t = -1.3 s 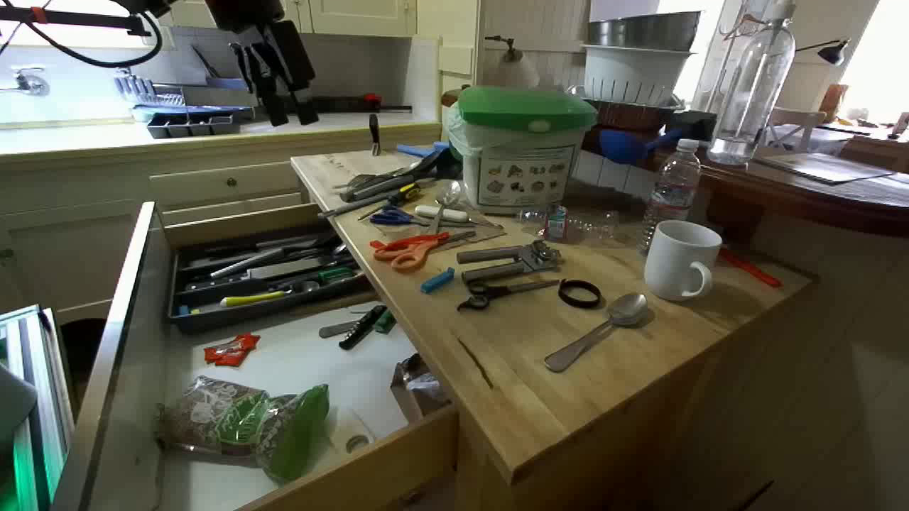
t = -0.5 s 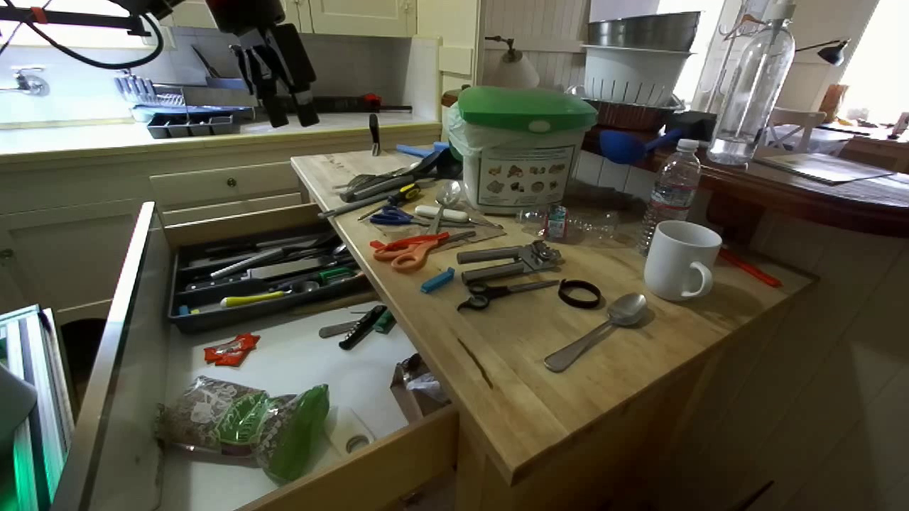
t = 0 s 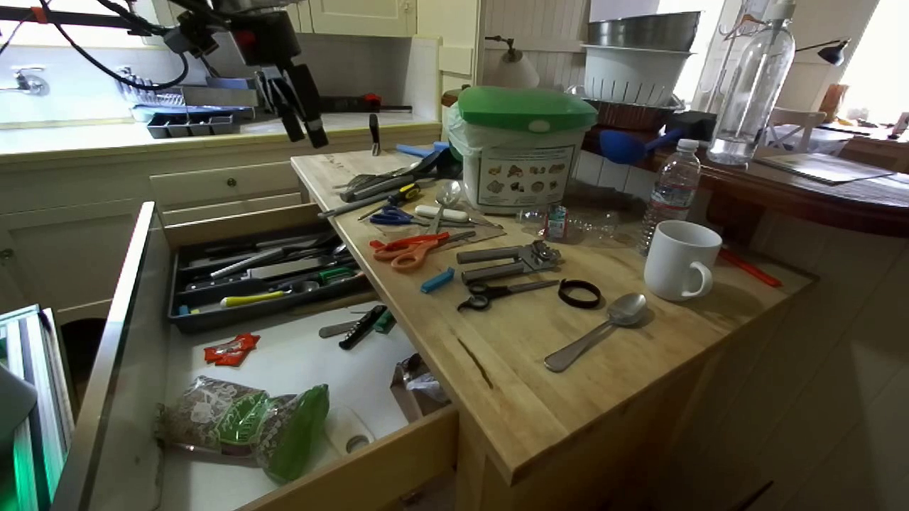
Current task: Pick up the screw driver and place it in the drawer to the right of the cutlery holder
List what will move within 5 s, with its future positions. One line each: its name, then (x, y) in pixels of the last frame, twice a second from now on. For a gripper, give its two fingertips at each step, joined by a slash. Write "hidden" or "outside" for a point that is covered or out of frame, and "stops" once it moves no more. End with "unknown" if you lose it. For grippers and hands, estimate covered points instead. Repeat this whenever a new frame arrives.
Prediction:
gripper: (322, 146)/(299, 142) (326, 173)/(300, 171) (368, 166)/(331, 169) (382, 160)/(345, 165) (419, 162)/(379, 166) (428, 175)/(392, 176) (428, 179)/(394, 178) (421, 187)/(389, 184) (413, 200)/(394, 196) (412, 205)/(391, 200) (412, 203)/(403, 201)

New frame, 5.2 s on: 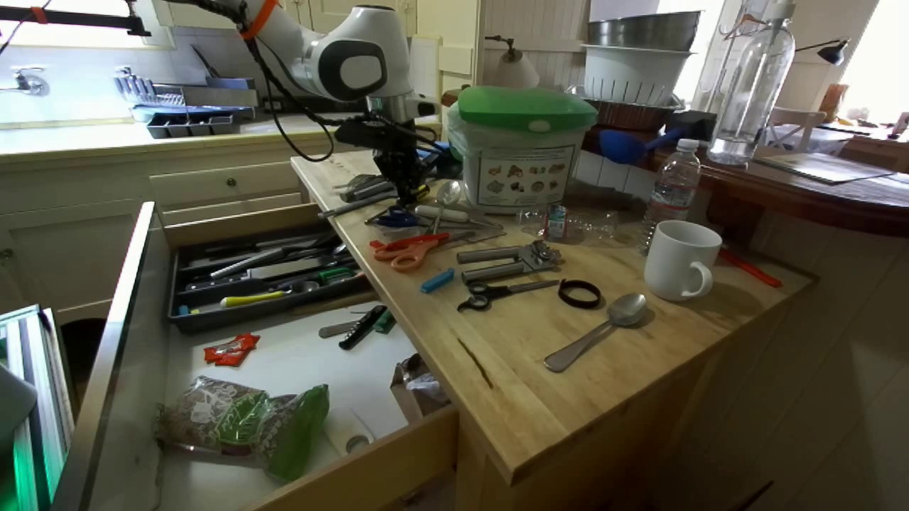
black and yellow screwdriver: (403, 200) (398, 199) (394, 197) (390, 196) (398, 202) (402, 206) (402, 206) (394, 194) (356, 191) (328, 200) (305, 212)
gripper: (413, 203)/(405, 201) (405, 188)/(397, 187) (388, 177)/(379, 176) (399, 196)/(389, 194) (409, 205)/(400, 204) (425, 208)/(394, 205) (421, 207)/(402, 205) (404, 198)/(391, 196) (370, 192)/(355, 191) (329, 205)/(312, 206) (308, 217)/(292, 219)

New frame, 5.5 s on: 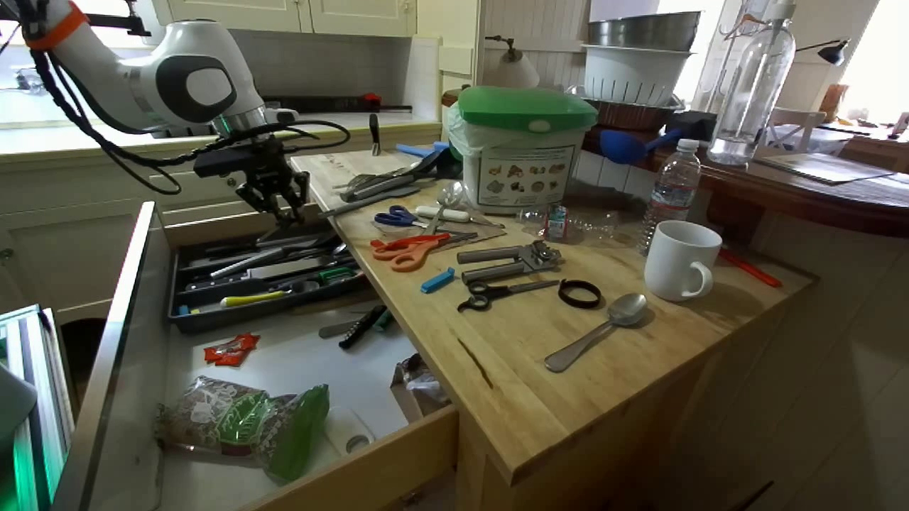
black and yellow screwdriver: (284, 224) (287, 230) (291, 242) (283, 258) (274, 273) (282, 272) (278, 274) (274, 287) (277, 300) (286, 313) (295, 320)
gripper: (301, 223)/(286, 226) (307, 232)/(292, 237) (306, 243)/(291, 245) (304, 244)/(290, 247) (289, 269)/(274, 271) (311, 260)/(298, 259) (315, 262)/(305, 257) (302, 284)/(296, 276) (300, 302)/(298, 292) (323, 312)/(319, 303) (327, 317)/(323, 309)

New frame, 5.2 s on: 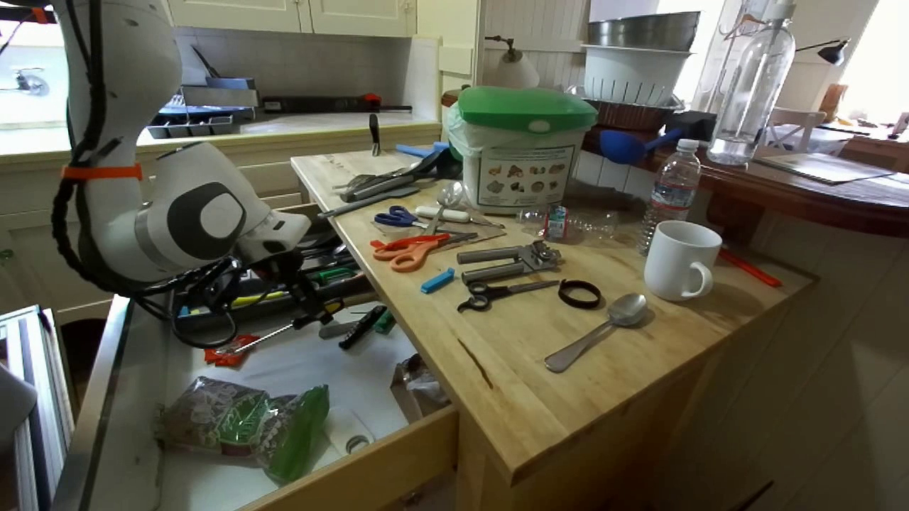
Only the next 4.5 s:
gripper: (327, 320)/(322, 312) (332, 327)/(321, 308) (332, 312)/(317, 294) (337, 298)/(322, 284) (337, 286)/(323, 273) (329, 275)/(315, 259) (320, 258)/(304, 244) (319, 257)/(303, 243) (325, 234)/(309, 220) (318, 221)/(300, 204)

